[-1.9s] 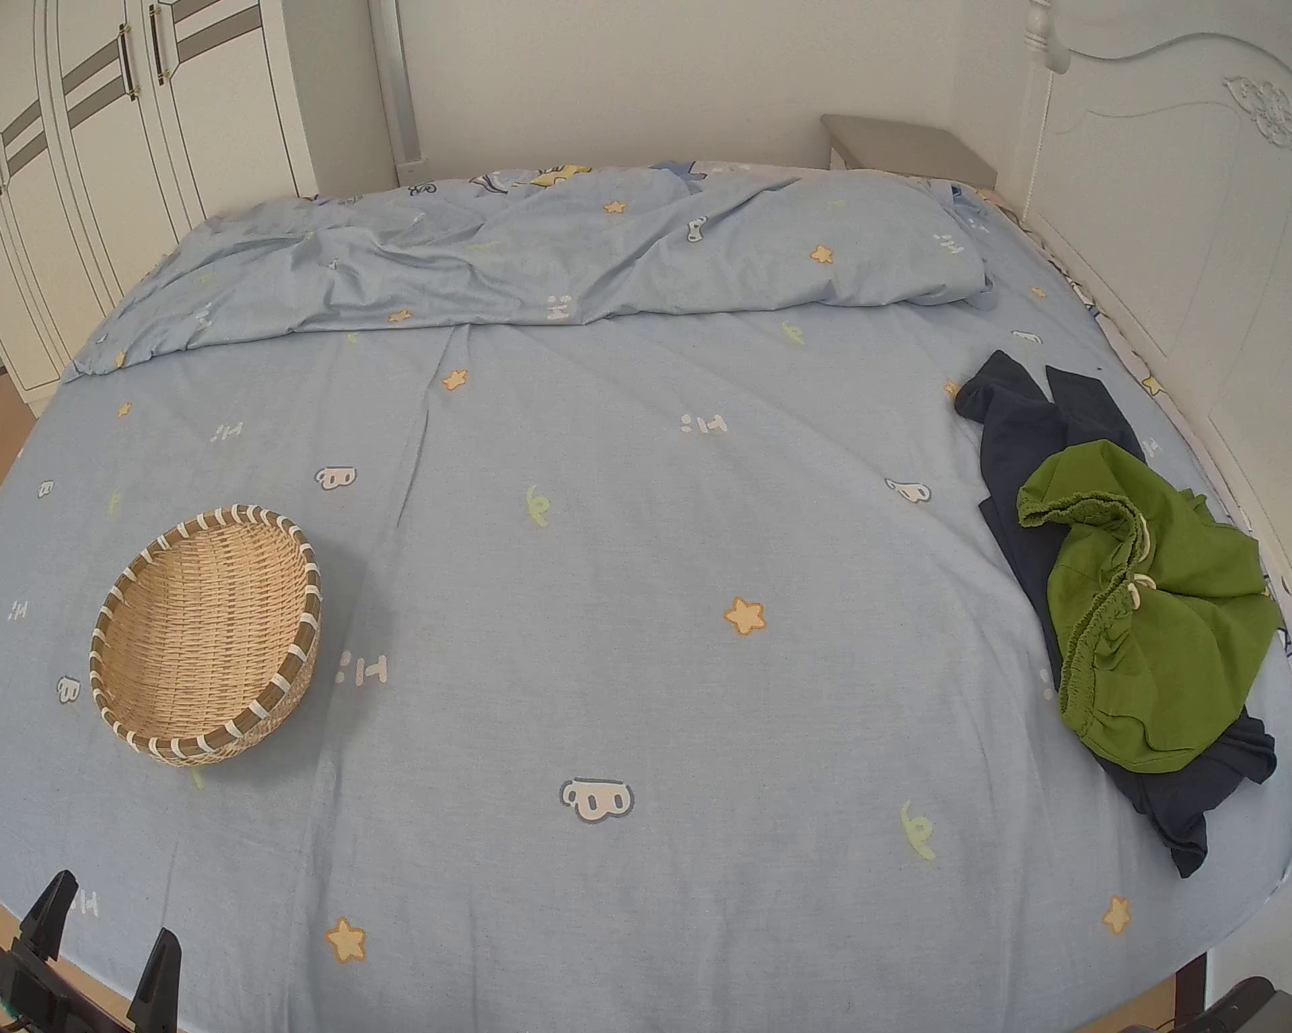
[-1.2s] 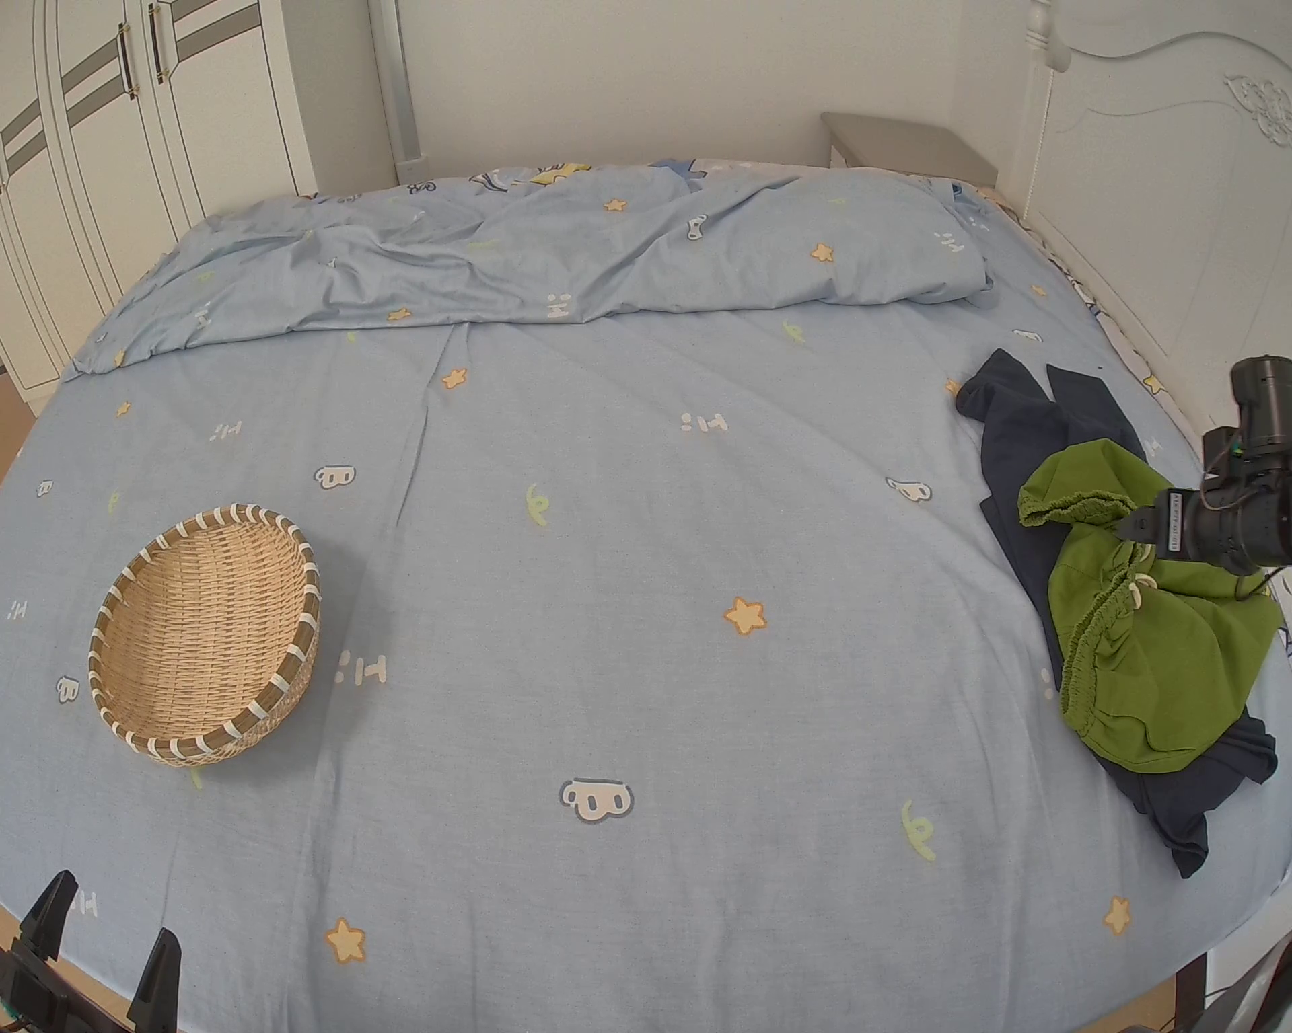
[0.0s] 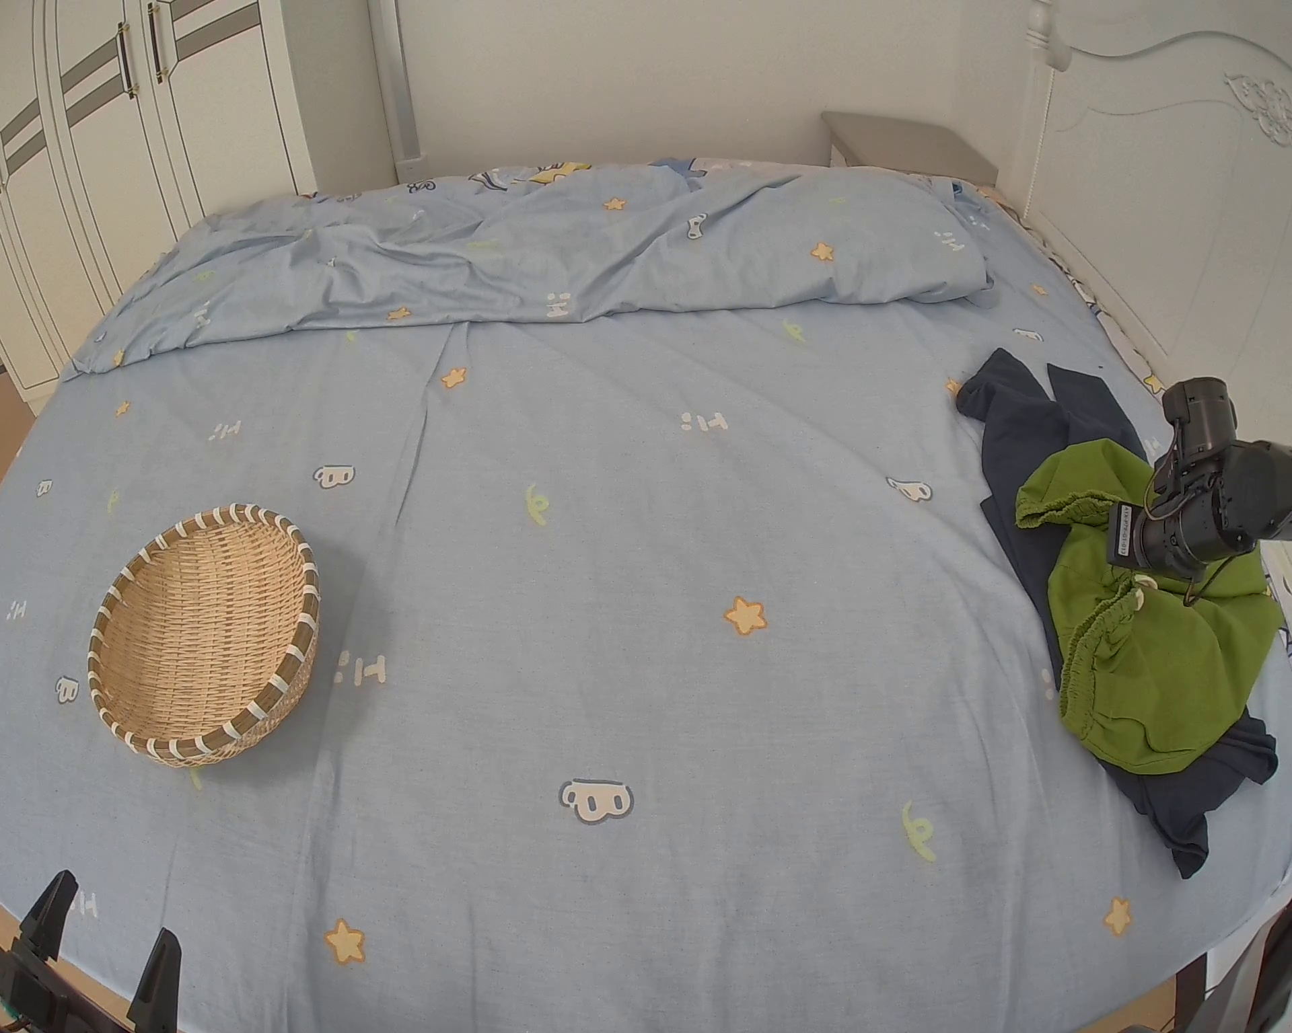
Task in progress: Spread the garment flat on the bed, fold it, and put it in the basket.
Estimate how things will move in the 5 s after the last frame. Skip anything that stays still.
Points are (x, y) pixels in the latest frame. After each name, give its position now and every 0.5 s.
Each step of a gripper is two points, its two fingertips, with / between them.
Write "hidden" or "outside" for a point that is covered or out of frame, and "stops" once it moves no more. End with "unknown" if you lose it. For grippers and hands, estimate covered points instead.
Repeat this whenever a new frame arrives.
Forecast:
green shorts: (1155, 611) (1159, 587) (995, 605) (901, 720) (849, 737) (807, 731) (765, 724) (727, 730) stops
robot's left gripper: (66, 867)/(161, 927) (66, 867)/(161, 927) (66, 867)/(161, 927) (66, 867)/(161, 927) (66, 867)/(161, 927) (66, 867)/(161, 927) (67, 867)/(162, 927) (55, 860)/(144, 919) (119, 827)/(155, 921) (339, 848)/(380, 870) (458, 912)/(509, 919)
robot's right gripper: (1109, 561)/(1117, 562) (1062, 467)/(1069, 472) (864, 411)/(875, 418) (655, 676)/(670, 678) (649, 617)/(664, 617) (536, 517)/(552, 521) (430, 567)/(574, 592) (446, 598)/(594, 617) (607, 554)/(731, 590) (850, 527)/(930, 581) (976, 499)/(1017, 566)

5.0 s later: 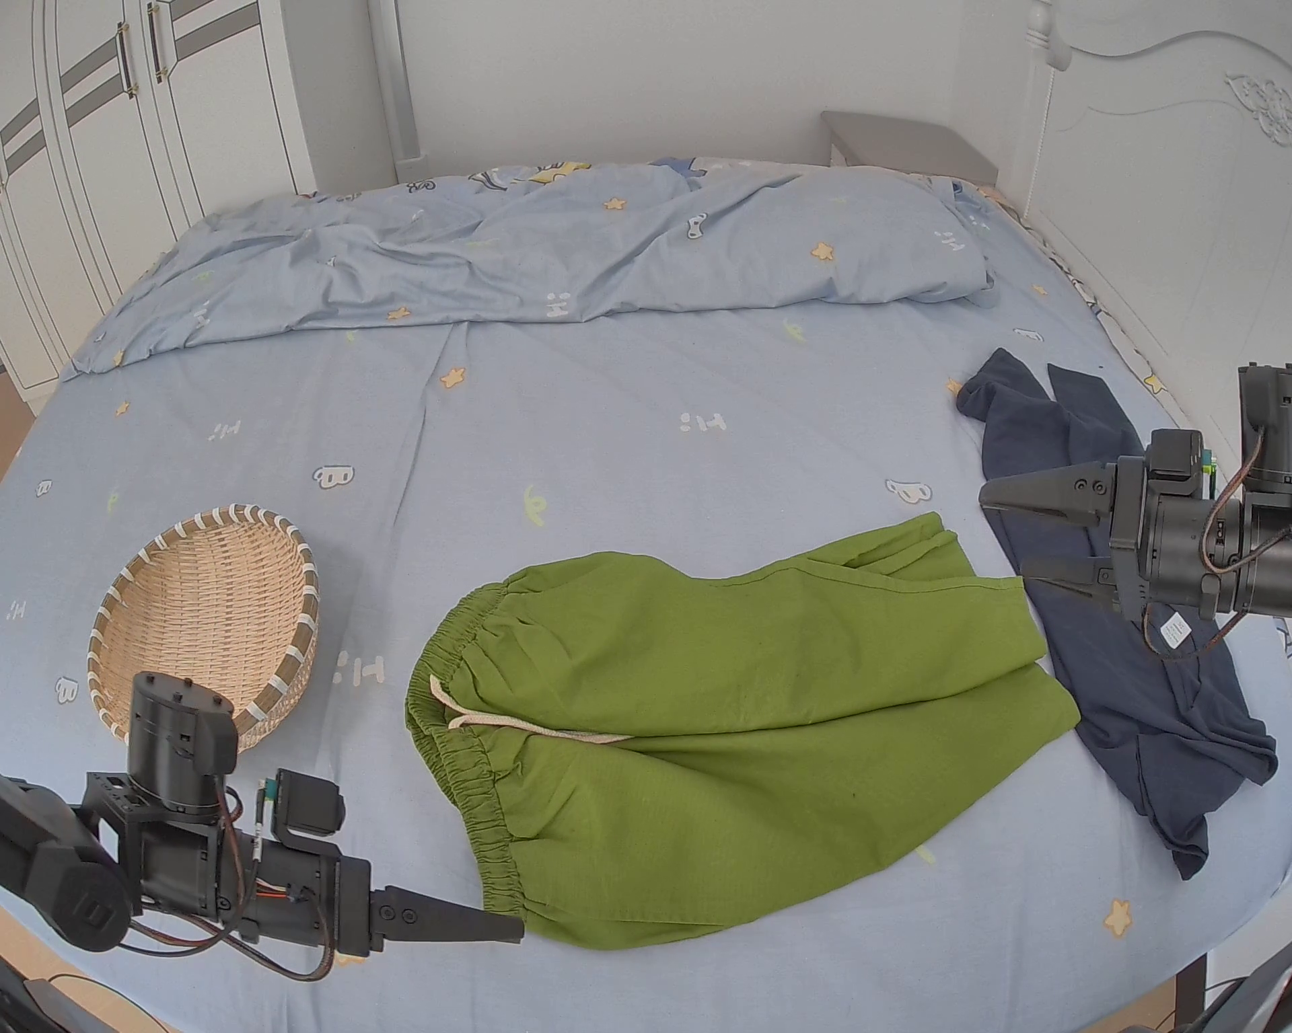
green shorts: (727, 730) (727, 730) (727, 730) (726, 731) (725, 732) (713, 724) (696, 724) stops
robot's left gripper: (458, 912)/(509, 919) (485, 915)/(541, 918) (490, 927)/(545, 928) (500, 893)/(551, 892) (495, 912)/(499, 912) (439, 900)/(443, 897) (391, 874)/(394, 871) stops
robot's right gripper: (976, 499)/(1017, 566) (975, 519)/(1016, 582) (968, 529)/(1009, 591) (965, 533)/(1006, 594) (966, 533)/(1007, 594) (985, 618)/(1030, 668) (1015, 740)/(1057, 769) (1013, 764)/(1047, 791) (1006, 758)/(1029, 790) (1017, 747)/(1040, 780) (1009, 748)/(1030, 781)

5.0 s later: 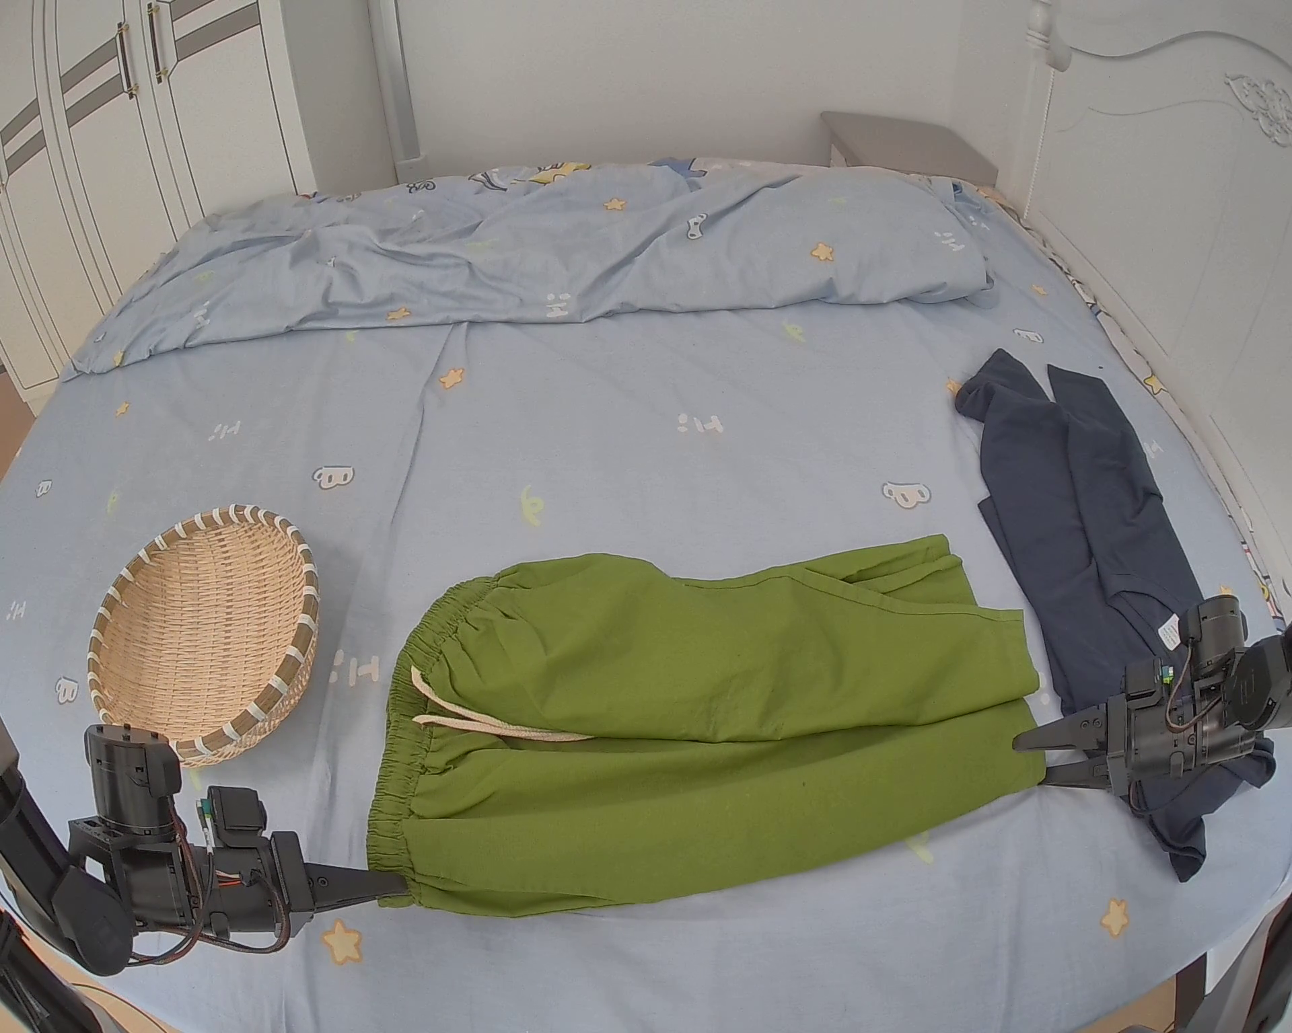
green shorts: (692, 724) (692, 724) (692, 726) (695, 734) (699, 769) (697, 817) (694, 829) stops
robot's left gripper: (391, 877)/(394, 874) (391, 878)/(394, 875) (391, 877)/(394, 874) (382, 875)/(386, 872) (372, 916)/(376, 913) (360, 969)/(365, 967) (349, 978)/(354, 976) (330, 991)/(383, 980) (297, 914)/(349, 894) (298, 621)/(353, 569) (424, 572)/(490, 522)
robot's right gripper: (1009, 748)/(1030, 781) (998, 757)/(1016, 791) (1010, 774)/(1013, 779) (1021, 778)/(1023, 781) (1052, 822)/(1054, 826) (1044, 902)/(1047, 904) (1040, 922)/(1043, 924) (1018, 920)/(1054, 938) (1042, 866)/(1080, 882) (1073, 748)/(1110, 763) (1065, 716)/(1102, 726)

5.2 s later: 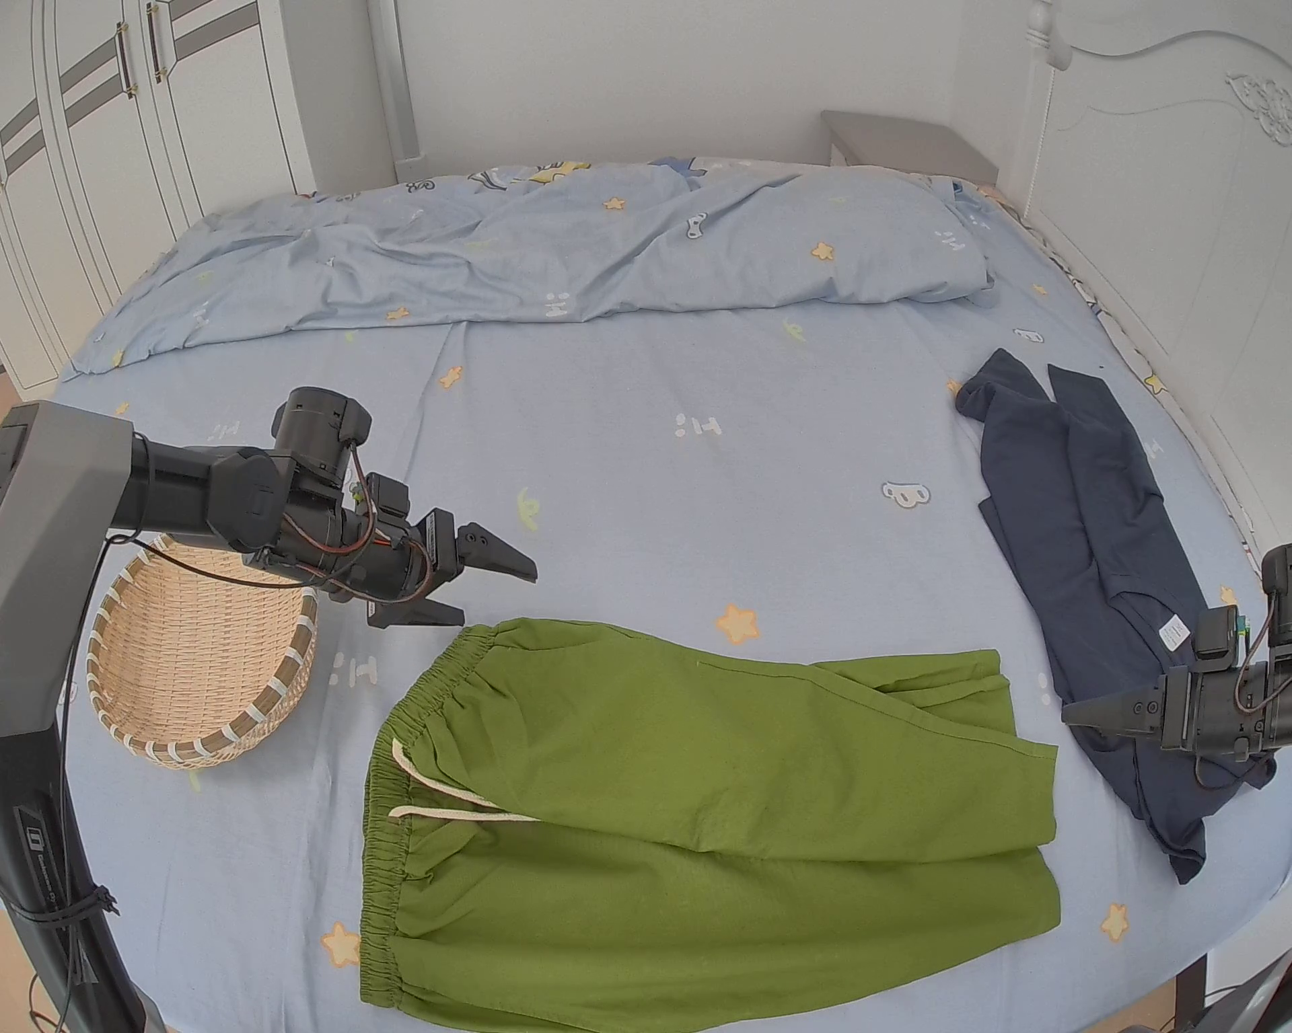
green shorts: (697, 831) (696, 831) (691, 822) (685, 814) (684, 813) (684, 813) (685, 811) (686, 805) (702, 746) (708, 708) (708, 700)
robot's left gripper: (456, 610)/(523, 565) (466, 651)/(526, 614) (489, 622)/(498, 617) (482, 602)/(491, 597) (481, 600)/(490, 595) (480, 600)/(488, 594) (477, 599)/(486, 593) (468, 588)/(477, 583) (439, 550)/(447, 545) (399, 520)/(407, 515) (374, 508)/(382, 502)
robot's right gripper: (1061, 717)/(1098, 726) (1054, 724)/(1091, 734) (1053, 731)/(1091, 743) (1029, 765)/(1071, 777) (1011, 768)/(1053, 777) (1000, 758)/(1040, 766) (1019, 764)/(1022, 765) (1035, 683)/(1038, 684) (1032, 495)/(1035, 496) (965, 413)/(969, 414) (935, 376)/(939, 377)

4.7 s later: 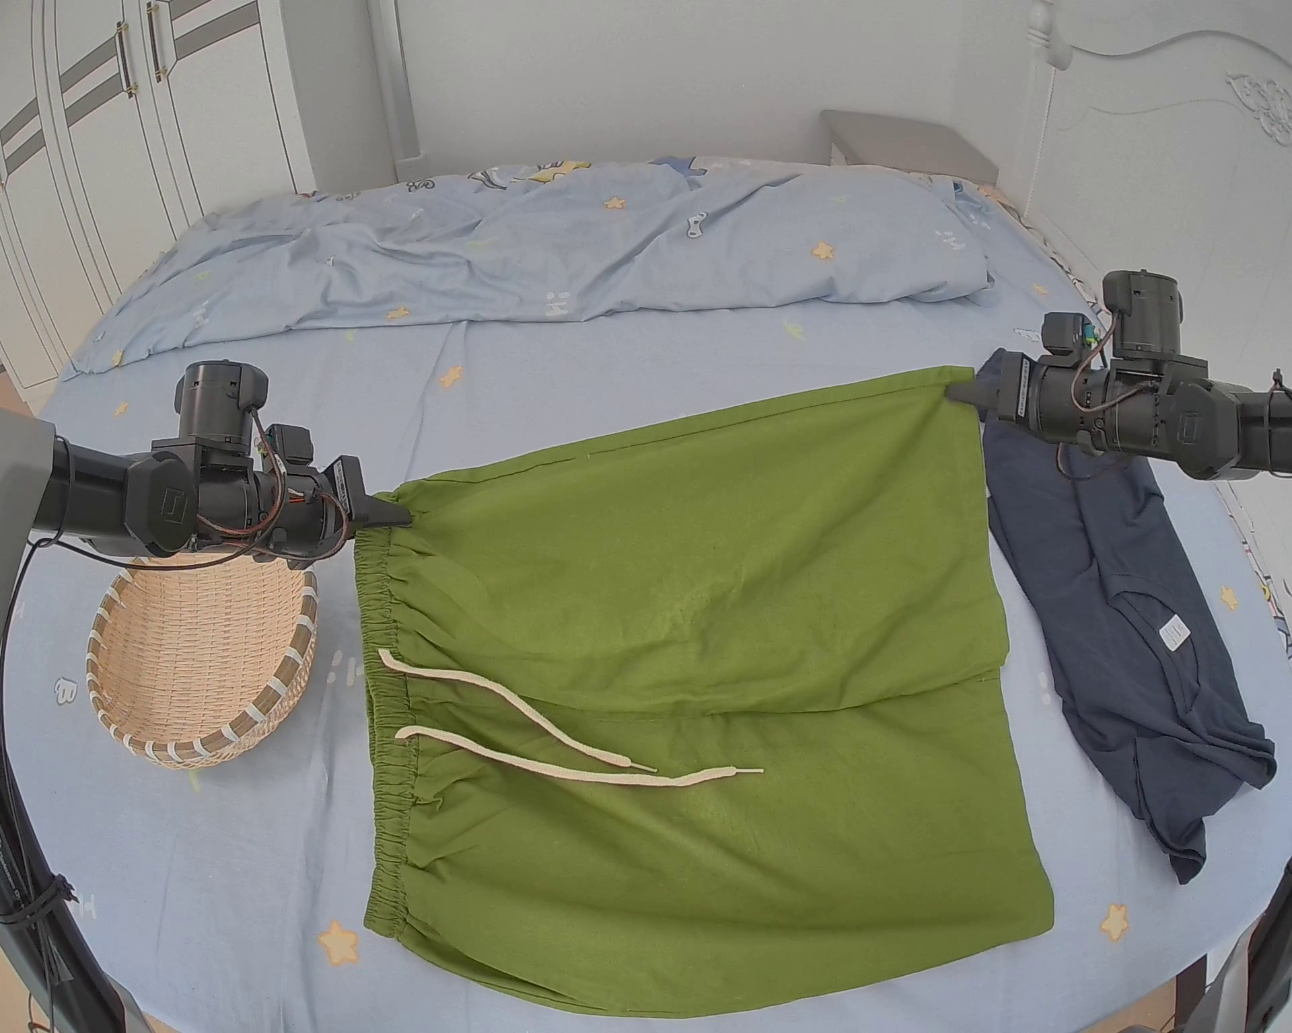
green shorts: (709, 698) (708, 701) (707, 704) (704, 713) (702, 721) (701, 728) stops
robot's left gripper: (389, 517)/(397, 512) (368, 508)/(375, 503) (365, 529)/(393, 510) (361, 522)/(423, 483) (349, 571)/(412, 516) (336, 823)/(393, 781) (353, 930)/(411, 931) (381, 899)/(435, 883) (379, 891)/(432, 871) (384, 899)/(389, 897) (344, 909)/(349, 906)
robot's right gripper: (949, 395)/(953, 396) (923, 381)/(927, 382) (898, 407)/(913, 412) (877, 404)/(938, 424) (928, 479)/(990, 507) (993, 687)/(1047, 699) (1017, 762)/(1063, 758) (1020, 771)/(1065, 764) (1020, 770)/(1065, 764) (1019, 775)/(1064, 769) (995, 898)/(1046, 883)

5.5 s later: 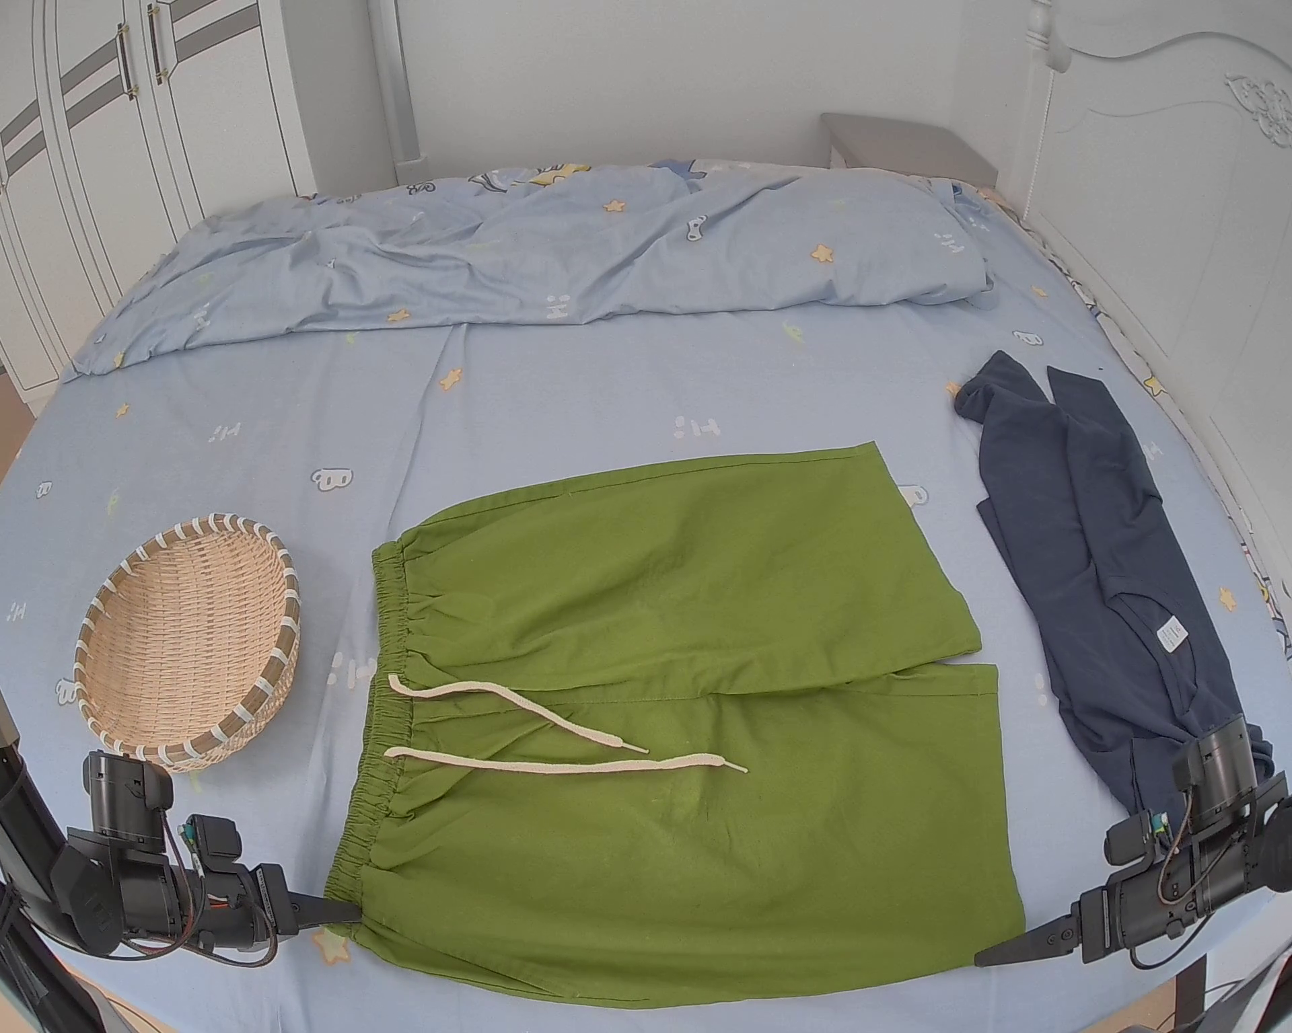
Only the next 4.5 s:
green shorts: (688, 734) (688, 734) (688, 734) (688, 734) (690, 739) (693, 769) (691, 763) (693, 702) (693, 647) (688, 609)
robot's left gripper: (344, 909)/(349, 906) (342, 905)/(347, 903) (341, 905)/(347, 903) (340, 904)/(346, 902) (339, 908)/(344, 905) (330, 988)/(335, 986) (312, 966)/(316, 962) (299, 803)/(304, 797) (304, 625)/(308, 616) (316, 620)/(321, 612)
robot's right gripper: (972, 961)/(1020, 947) (950, 950)/(999, 942) (943, 948)/(986, 946) (956, 951)/(978, 950) (985, 964)/(989, 964) (1002, 1001)/(1006, 999) (1018, 946)/(1022, 945) (1040, 689)/(1044, 691) (988, 473)/(992, 478) (934, 404)/(938, 408)

